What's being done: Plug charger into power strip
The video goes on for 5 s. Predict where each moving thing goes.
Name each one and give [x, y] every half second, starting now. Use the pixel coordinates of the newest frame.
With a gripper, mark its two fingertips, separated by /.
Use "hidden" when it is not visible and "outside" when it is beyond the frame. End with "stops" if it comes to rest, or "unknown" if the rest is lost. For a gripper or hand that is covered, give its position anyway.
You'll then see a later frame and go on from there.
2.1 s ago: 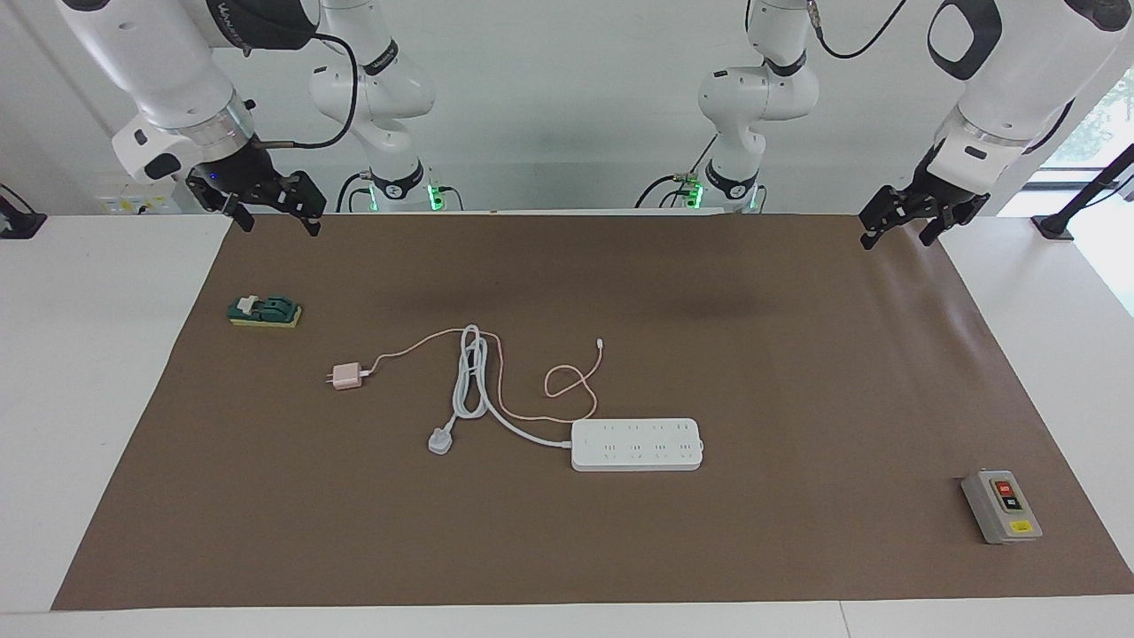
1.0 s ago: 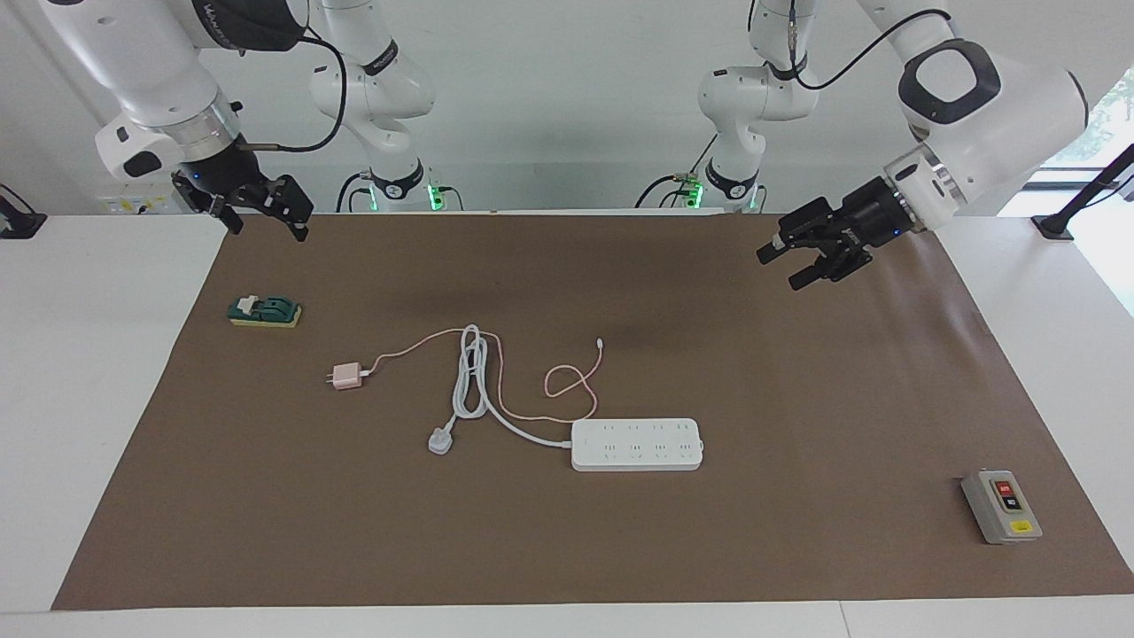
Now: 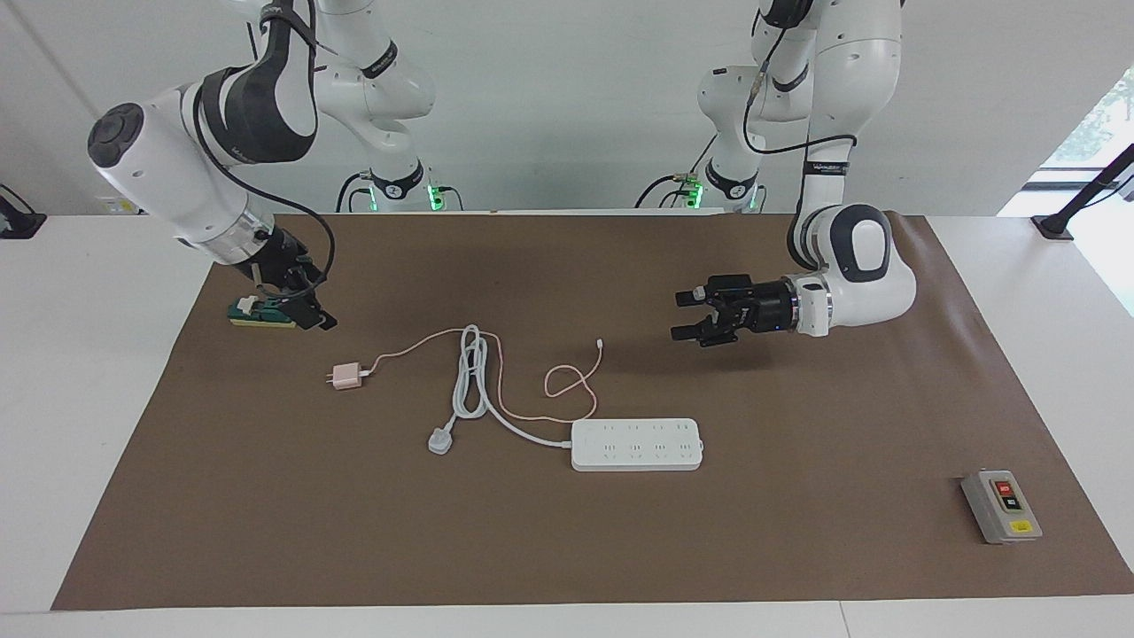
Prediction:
pink charger with cable: [346, 376] [346, 376] [346, 376] [346, 376] [346, 376] [346, 376] [346, 375] [347, 372] [356, 372] [427, 351] [498, 331]
robot's left gripper: [682, 301]/[677, 333] [644, 296]/[639, 325] [645, 290]/[638, 322] [653, 293]/[645, 325] [666, 294]/[656, 326] [672, 294]/[661, 327] [682, 296]/[669, 329] stops
robot's right gripper: [321, 282]/[331, 323] [322, 298]/[324, 340] [328, 315]/[331, 356] [333, 336]/[340, 375] [336, 351]/[341, 392] [335, 355]/[340, 395] [339, 354]/[344, 394] [345, 365]/[348, 385] [354, 365]/[357, 386] [424, 344]/[425, 368] [497, 318]/[498, 343]

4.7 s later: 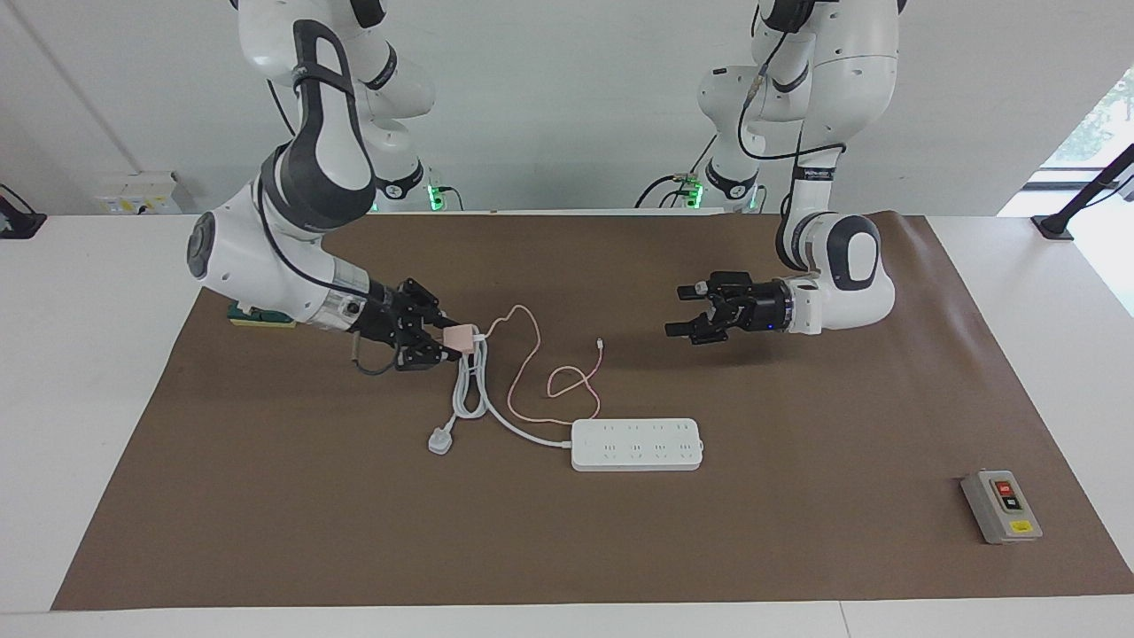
pink charger with cable: [459, 339] [526, 326] [591, 314] [625, 315] [633, 315] [636, 314] [636, 314] [638, 317] [652, 330] [703, 331] [734, 320]
robot's left gripper: [683, 295]/[670, 330] [682, 298]/[669, 329] [671, 303]/[661, 333] [656, 303]/[646, 333] [655, 304]/[645, 334] [654, 306]/[645, 335] [644, 321]/[642, 330] [644, 320]/[642, 330] [657, 336]/[656, 346] [716, 344]/[722, 351] [743, 327]/[754, 330]
robot's right gripper: [458, 330]/[459, 355] [524, 312]/[526, 337] [588, 306]/[588, 329] [620, 307]/[620, 330] [630, 306]/[631, 327] [630, 305]/[631, 327] [630, 305]/[631, 327] [629, 304]/[630, 328] [617, 297]/[616, 342] [565, 306]/[567, 351] [468, 299]/[490, 336]

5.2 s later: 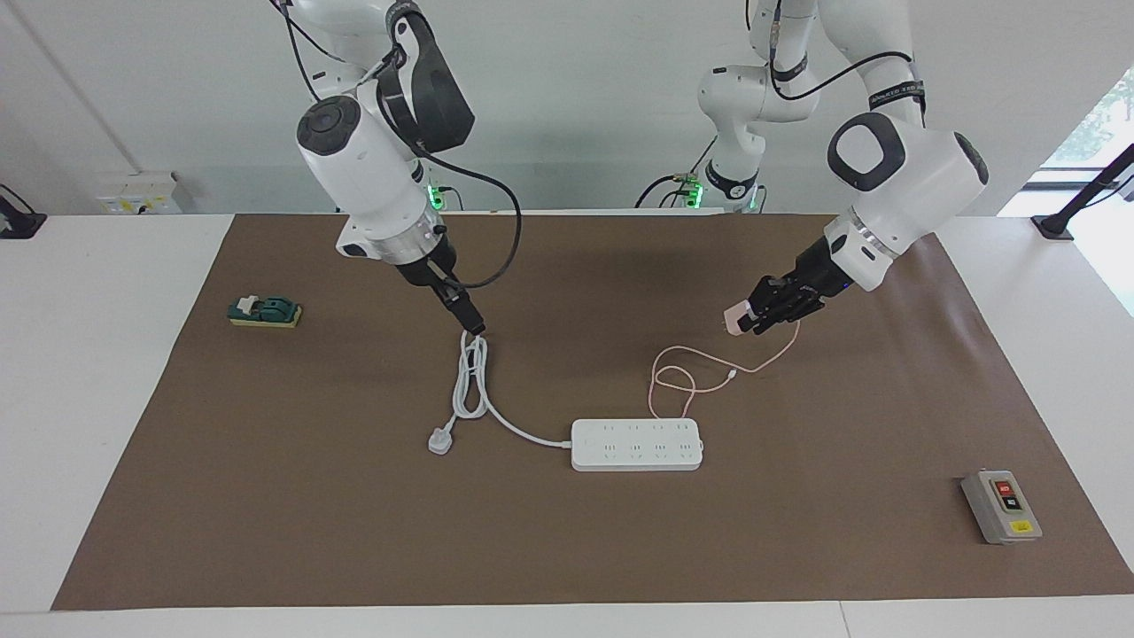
pink charger with cable: [739, 317] [756, 312] [762, 308] [777, 311] [775, 319] [747, 335] [725, 370] [720, 407] [701, 419] stops
robot's left gripper: [748, 328]/[759, 330] [776, 323]/[786, 320] [774, 319]/[784, 315] [796, 326]/[803, 318] [799, 323]/[801, 312] [768, 341]/[766, 326] [744, 391]/[741, 374] [742, 418]/[738, 400] [723, 428]/[719, 411] [713, 427]/[710, 410] [725, 429]/[721, 412]
robot's right gripper: [441, 292]/[468, 325] [342, 263]/[384, 287] [333, 254]/[376, 279] [323, 255]/[370, 276] [278, 258]/[332, 267] [271, 254]/[327, 261] [264, 254]/[321, 261] [265, 254]/[322, 261] [254, 256]/[314, 260] [255, 265]/[317, 267] [255, 265]/[317, 267]

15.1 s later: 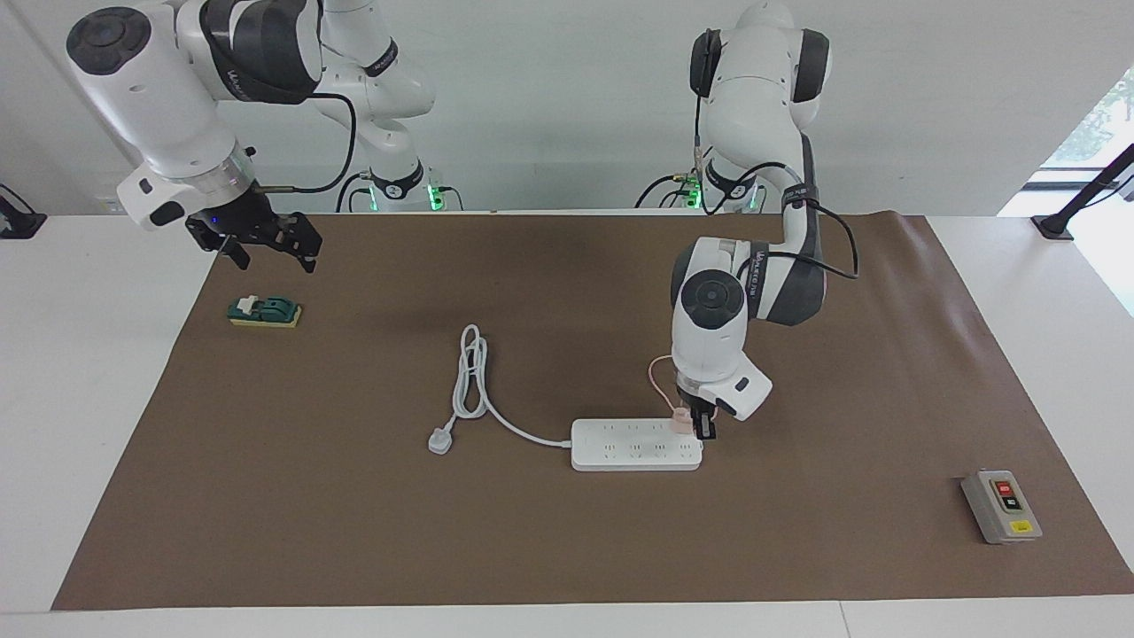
robot's left gripper: [701, 429]/[698, 412] [700, 428]/[698, 412] [699, 428]/[697, 412] [700, 428]/[698, 412] [700, 429]/[697, 413] [700, 429]/[697, 413] [700, 432]/[697, 396] [736, 405]/[732, 356] [821, 364]/[837, 321] [891, 317]/[923, 286] [884, 244]/[929, 227]

